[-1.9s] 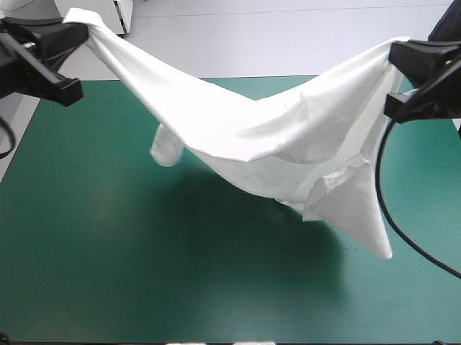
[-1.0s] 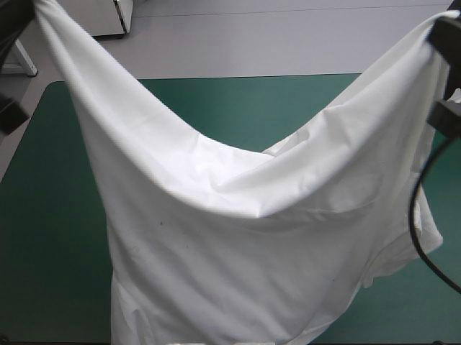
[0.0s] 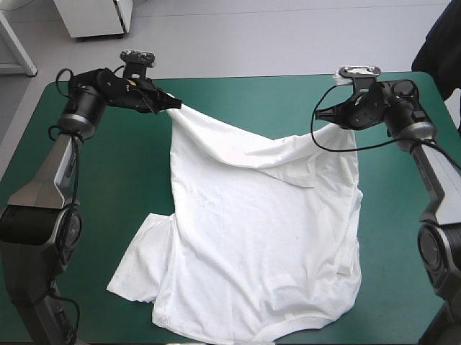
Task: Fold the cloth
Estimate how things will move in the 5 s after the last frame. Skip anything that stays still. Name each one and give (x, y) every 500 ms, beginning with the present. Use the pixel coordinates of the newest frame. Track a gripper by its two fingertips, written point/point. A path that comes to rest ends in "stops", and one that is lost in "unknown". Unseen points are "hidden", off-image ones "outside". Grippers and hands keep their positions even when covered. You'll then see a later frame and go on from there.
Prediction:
left gripper: (171, 105)/(169, 108) (172, 117)/(163, 117) (163, 137)/(150, 137) (133, 176)/(122, 184) (108, 221)/(103, 249) (121, 274)/(116, 297) (121, 273)/(114, 294) (122, 279)/(117, 295) (120, 285)/(117, 292) stops
right gripper: (339, 124)/(341, 127) (330, 126)/(342, 129) (329, 132)/(350, 134) (345, 146)/(369, 149) (344, 160)/(367, 164) (350, 157)/(362, 162) (353, 157)/(365, 162) (356, 167)/(368, 173) (360, 185)/(371, 192) (355, 235)/(360, 245) (352, 258)/(356, 267)

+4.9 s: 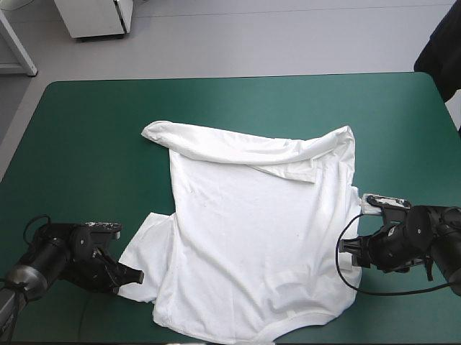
white T-shirt: (250, 234) (250, 234) (250, 232) (251, 198) (251, 163) (252, 130) (252, 156) (252, 182) (256, 188) (258, 192) (258, 192)
left gripper: (119, 287)/(117, 291) (119, 287)/(117, 291) (118, 284)/(116, 288) (88, 188)/(87, 193) (59, 93)/(58, 98) (32, 2)/(32, 8) (69, 15)/(69, 21) (106, 29)/(106, 34) (145, 64)/(144, 68) (170, 101)/(168, 104) (182, 109)/(171, 112)
right gripper: (354, 257)/(358, 267) (341, 259)/(344, 268) (342, 262)/(344, 265) (381, 175)/(383, 179) (419, 88)/(422, 93) (455, 5)/(458, 11) (404, 19)/(406, 24) (353, 32)/(355, 38) (338, 72)/(340, 76) (332, 112)/(335, 114) (320, 118)/(342, 118)

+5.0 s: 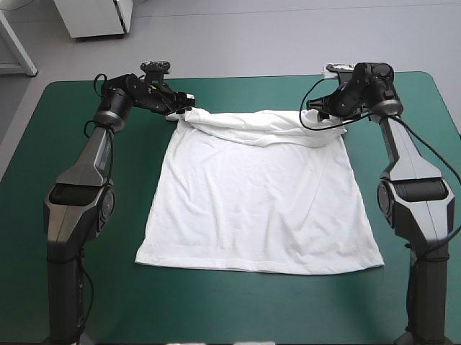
white T-shirt: (258, 192) (258, 192) (258, 192) (258, 192) (258, 192) (258, 192) (258, 192) (258, 192) (258, 192) (261, 184) (267, 164)
left gripper: (183, 111)/(171, 114) (175, 94)/(161, 98) (155, 116)/(143, 120) (150, 192)/(140, 200) (152, 237)/(143, 250) (153, 245)/(146, 255) (153, 254)/(149, 260) (154, 259)/(151, 263) (154, 258)/(151, 262) (153, 235)/(151, 240) (152, 180)/(150, 184)
right gripper: (320, 119)/(341, 120) (327, 97)/(348, 100) (345, 114)/(366, 117) (359, 151)/(370, 156) (370, 177)/(380, 186) (370, 193)/(378, 203) (370, 209)/(377, 220) (368, 234)/(374, 245) (366, 249)/(369, 255) (369, 237)/(371, 241) (381, 184)/(382, 189)

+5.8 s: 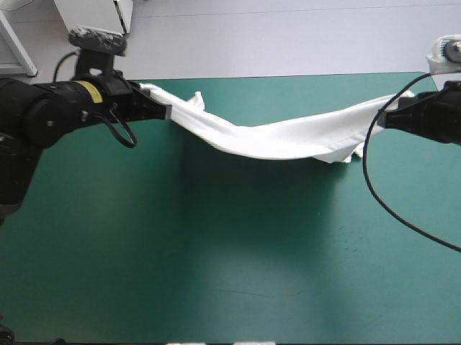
white T-shirt: (278, 132) (253, 134) (238, 140) (246, 116) (242, 42) (243, 82) (249, 106) (248, 128) (245, 155) (248, 181) (250, 206)
left gripper: (149, 91)/(149, 96) outside outside outside outside (169, 78)/(166, 80) (173, 102)/(170, 104) (164, 151)/(161, 154) (149, 206)/(146, 209) (139, 254)/(137, 259) (130, 299)/(127, 305)
right gripper: (400, 100)/(400, 106) outside outside outside outside (338, 75)/(341, 78) (336, 116)/(339, 119) (340, 171)/(343, 174) (348, 224)/(351, 228) (362, 267)/(364, 272) (373, 307)/(376, 313)

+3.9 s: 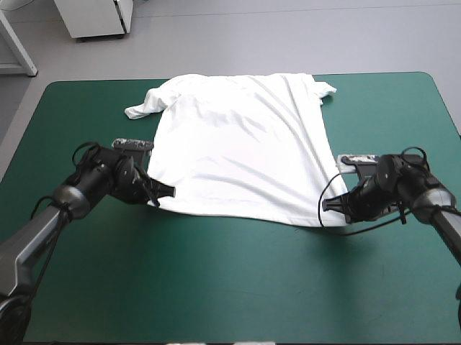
white T-shirt: (245, 152) (247, 178) (250, 204) stops
left gripper: (151, 200)/(148, 203) (140, 248)/(138, 253) (130, 297)/(128, 302) (130, 292)/(122, 318) (121, 216)/(114, 245) (126, 187)/(103, 196) (146, 178)/(123, 180) (163, 173)/(148, 172) (159, 170)/(154, 169) stops
right gripper: (346, 218)/(349, 222) (360, 262)/(363, 266) (374, 306)/(376, 311) (358, 301)/(370, 314) (382, 212)/(385, 243) (370, 191)/(375, 207) (371, 193)/(379, 200) (376, 196)/(386, 199) (377, 197)/(387, 200) (369, 171)/(394, 176) (345, 165)/(365, 169)

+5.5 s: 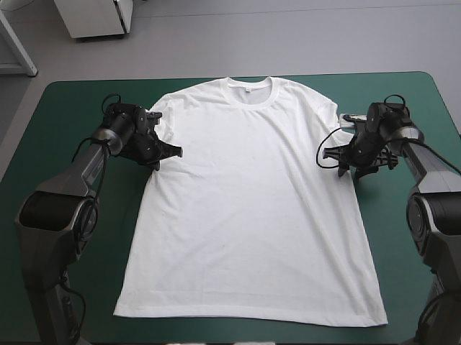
white T-shirt: (250, 206) (250, 206) (248, 199) (248, 179) (251, 155) (246, 133) (250, 130) (254, 128) (251, 158) (248, 180) (247, 196)
left gripper: (158, 170)/(155, 169) (158, 170)/(155, 169) (151, 148)/(147, 148) (132, 111)/(129, 112) (110, 71)/(108, 74) (108, 51)/(106, 54) (124, 73)/(122, 76) (141, 97)/(138, 99) (144, 187)/(141, 189) (141, 230)/(138, 233) (138, 254)/(135, 257)
right gripper: (339, 175)/(357, 178) (339, 176)/(346, 177) (340, 154)/(343, 155) (357, 129)/(361, 131) (385, 111)/(388, 115) (385, 81)/(388, 86) (367, 96)/(370, 100) (348, 113)/(351, 115) (349, 192)/(353, 194) (349, 230)/(356, 233) (348, 250)/(357, 254)

